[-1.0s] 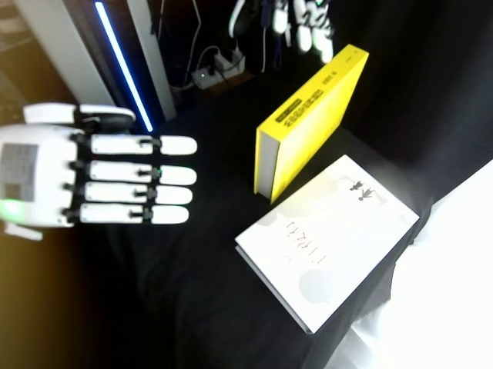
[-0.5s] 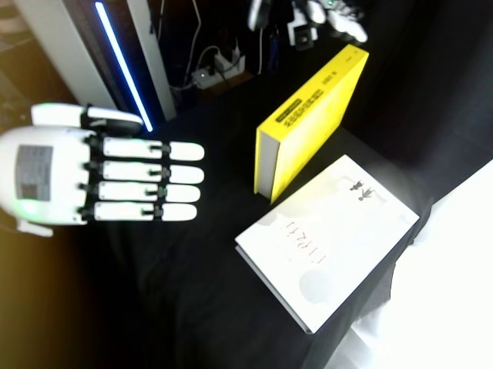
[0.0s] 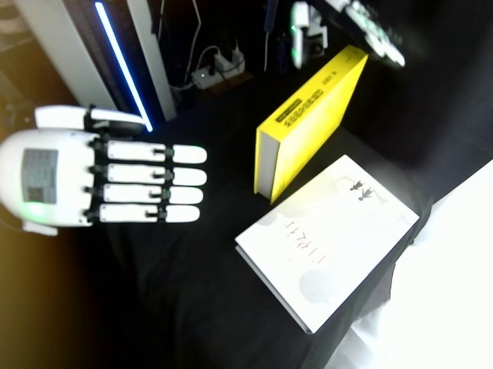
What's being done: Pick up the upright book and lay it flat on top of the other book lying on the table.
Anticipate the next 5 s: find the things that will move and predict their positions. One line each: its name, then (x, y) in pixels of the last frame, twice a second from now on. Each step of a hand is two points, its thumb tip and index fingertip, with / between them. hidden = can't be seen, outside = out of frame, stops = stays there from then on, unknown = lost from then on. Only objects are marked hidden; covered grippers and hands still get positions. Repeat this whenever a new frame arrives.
yellow book: (308, 123) (297, 125) (256, 114) (240, 129) (243, 110) (230, 101) (234, 118) (262, 111) (316, 154) (319, 162) (322, 170)
left robot hand: (144, 123)/(206, 155) (146, 121)/(210, 152) (139, 80)/(202, 95) (196, 35)/(260, 13) (202, 81)/(272, 71) (193, 88)/(233, 95) (189, 96)/(230, 110) (220, 54)/(276, 40) (312, 104)/(365, 101) (302, 128)/(352, 128) (292, 152)/(340, 154)
right robot hand: (298, 67)/(383, 54) (302, 66)/(331, 86) (291, 46)/(302, 66) (282, 60)/(290, 91) (266, 32)/(275, 55) (250, 17)/(267, 40) (241, 26)/(350, 5) (290, 17)/(348, 6) (277, 42)/(337, 38) (278, 48)/(339, 37) (279, 53)/(341, 37)

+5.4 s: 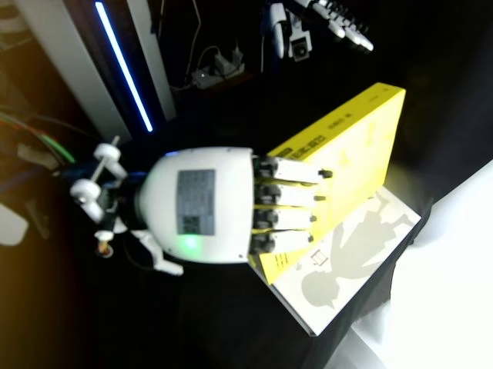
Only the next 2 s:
yellow book: (325, 176) (329, 185) (333, 194) (350, 212) (354, 216)
left robot hand: (283, 171)/(330, 175) (289, 176)/(333, 184) (295, 182)/(337, 193) (282, 174)/(339, 208) (222, 93)/(305, 123)

